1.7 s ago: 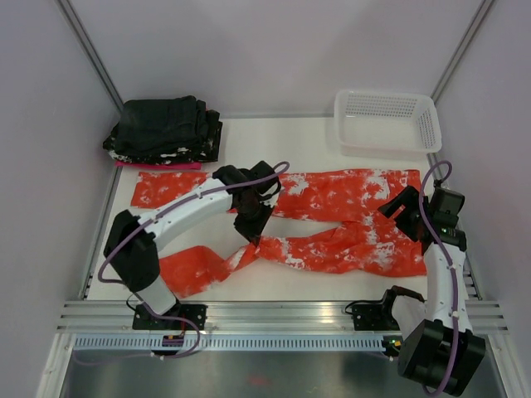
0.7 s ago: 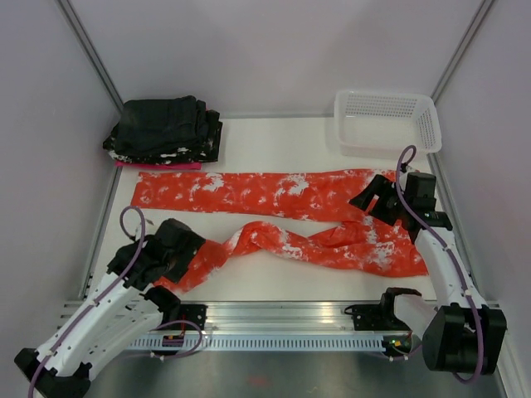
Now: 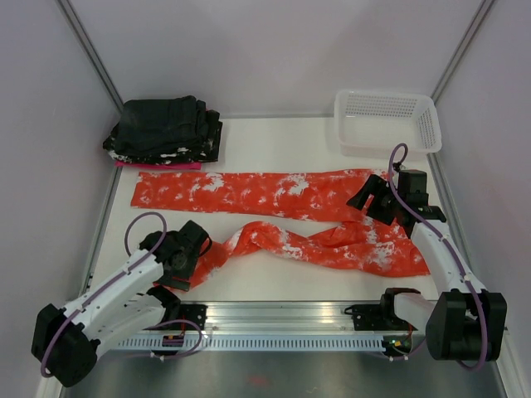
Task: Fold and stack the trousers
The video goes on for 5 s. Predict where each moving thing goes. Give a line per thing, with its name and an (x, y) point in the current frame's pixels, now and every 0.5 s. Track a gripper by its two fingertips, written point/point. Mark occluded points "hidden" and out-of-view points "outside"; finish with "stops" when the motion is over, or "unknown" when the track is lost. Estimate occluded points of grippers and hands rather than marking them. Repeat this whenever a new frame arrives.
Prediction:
red and white tie-dye trousers: (294, 221) (294, 221) (299, 218) (304, 216) (302, 216) (302, 216) (294, 222) (289, 228) stops
robot's left gripper: (187, 282)/(195, 257) (187, 288)/(195, 266) (191, 276)/(191, 276) (171, 224)/(171, 224) (156, 216)/(156, 216) (148, 215)/(148, 215) (145, 211)/(145, 211) (145, 229)/(148, 222) (148, 241)/(161, 221) (156, 254)/(169, 233) (160, 247)/(171, 229)
robot's right gripper: (348, 202)/(366, 212) (350, 202)/(368, 213) (351, 203)/(370, 214) (353, 203)/(372, 214) (329, 187)/(340, 187) (232, 223)/(232, 223) (203, 262)/(203, 262) (211, 283)/(212, 282) (221, 236)/(230, 224) (212, 284)/(214, 261) (220, 288)/(223, 267)

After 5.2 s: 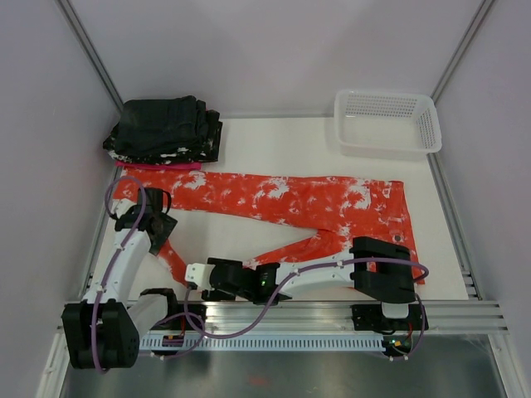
red and white tie-dye trousers: (289, 229) (288, 226) (286, 224) (285, 224) (285, 224) (285, 224) (282, 226) (281, 226) stops
robot's left gripper: (158, 246)/(169, 229) (149, 244)/(160, 225) (140, 244)/(150, 224) (160, 249)/(171, 227) (167, 227)/(171, 218) (151, 223)/(151, 223) (130, 252)/(143, 234) (133, 251)/(148, 232) (137, 258)/(148, 237) (143, 244)/(151, 224) (143, 237)/(152, 218)
robot's right gripper: (218, 285)/(221, 266) (216, 260)/(216, 260) (222, 250)/(222, 250) (223, 245)/(223, 245) (223, 245)/(223, 245) (223, 246)/(223, 246) (220, 250)/(220, 250) (215, 240)/(215, 240) (221, 227)/(221, 227) (220, 231)/(220, 231) (219, 233)/(219, 233)

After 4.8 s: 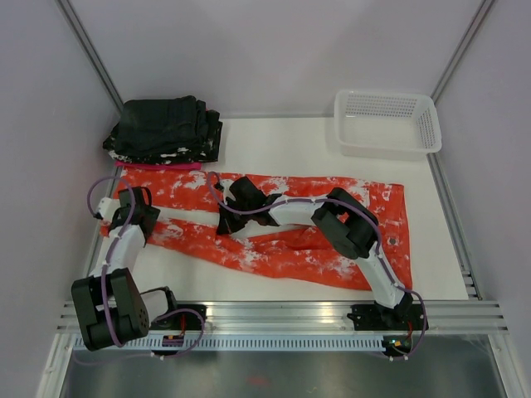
robot's left gripper: (142, 237)/(151, 217) (144, 235)/(153, 215) (137, 228)/(150, 205) (195, 205)/(218, 196) (211, 248)/(229, 245) (210, 253)/(225, 249) (201, 252)/(219, 245) (207, 235)/(219, 230) (204, 224)/(204, 224) (208, 214)/(208, 214) (217, 212)/(233, 209)
robot's right gripper: (219, 233)/(219, 233) (221, 230)/(223, 229) (221, 211)/(231, 204) (274, 244)/(283, 237) (277, 241)/(285, 237) (281, 230)/(281, 230) (267, 232)/(272, 230) (247, 242)/(251, 240) (261, 245)/(264, 244) (287, 207)/(301, 206) (333, 231)/(347, 235)

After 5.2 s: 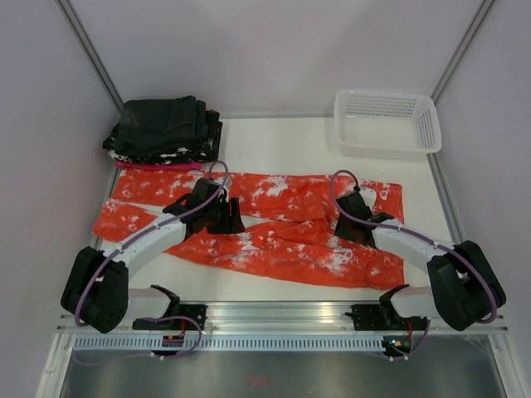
red and white tie-dye trousers: (270, 223) (272, 210) (272, 210) (270, 210) (269, 211) (272, 214) (274, 216) stops
robot's left gripper: (229, 229)/(244, 229) (238, 241)/(253, 243) (223, 232)/(244, 232) (223, 227)/(223, 227) (218, 232)/(218, 232) (219, 222)/(238, 218) (193, 238)/(211, 225) (182, 246)/(200, 229) (162, 252)/(178, 228) (122, 268)/(124, 241) (126, 277)/(127, 254)
robot's right gripper: (339, 231)/(349, 234) (350, 206)/(356, 208) (330, 190)/(341, 192) (324, 217)/(335, 219) (342, 225)/(354, 230) (365, 240)/(372, 247) (387, 242)/(390, 249) (402, 247)/(403, 250) (403, 203)/(415, 220) (375, 191)/(390, 207) (372, 189)/(387, 205)

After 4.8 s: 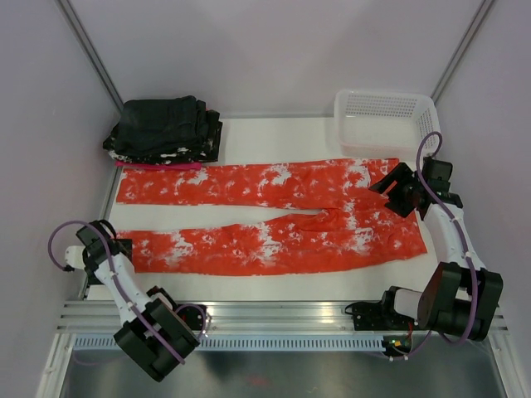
red and white tie-dye trousers: (278, 217) (278, 217) (278, 217) (278, 217) (278, 217) (278, 216) (274, 200) (275, 194) (275, 193) (273, 190) (271, 189)
robot's left gripper: (125, 276)/(126, 252) (130, 275)/(130, 260) (129, 264)/(129, 263) (129, 263)/(129, 263) (129, 263)/(129, 263) (124, 261)/(124, 261) (113, 237)/(113, 237) (111, 208)/(111, 208) (116, 197)/(116, 197) (121, 194)/(121, 194) (109, 188)/(119, 170)
robot's right gripper: (371, 188)/(385, 203) (380, 189)/(394, 206) (402, 214)/(413, 239) (402, 237)/(410, 262) (397, 250)/(401, 262) (400, 256)/(400, 256) (409, 204)/(409, 204) (402, 189)/(402, 189) (393, 179)/(393, 179) (388, 175)/(388, 175) (386, 155)/(399, 168)

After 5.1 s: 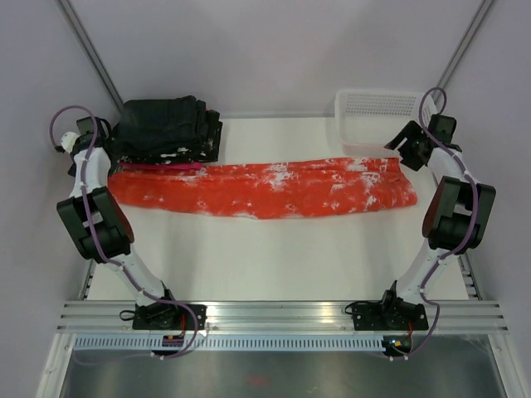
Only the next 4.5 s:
red and white tie-dye trousers: (270, 189) (270, 189) (270, 189) (270, 190) (282, 210) (288, 213) (291, 214) stops
robot's left gripper: (103, 185)/(115, 164) (156, 180)/(156, 180) (173, 195)/(173, 195) (169, 201)/(169, 201) (163, 223)/(163, 223) (158, 203)/(160, 202) (160, 203)/(171, 193) (168, 202)/(170, 199) stops
robot's right gripper: (386, 147)/(401, 160) (376, 178)/(377, 179) (374, 193)/(374, 193) (377, 194)/(377, 194) (396, 220)/(396, 220) (398, 212)/(398, 212) (398, 195)/(399, 196) (402, 203)/(409, 210) (399, 199)/(413, 211) (407, 207)/(407, 207)

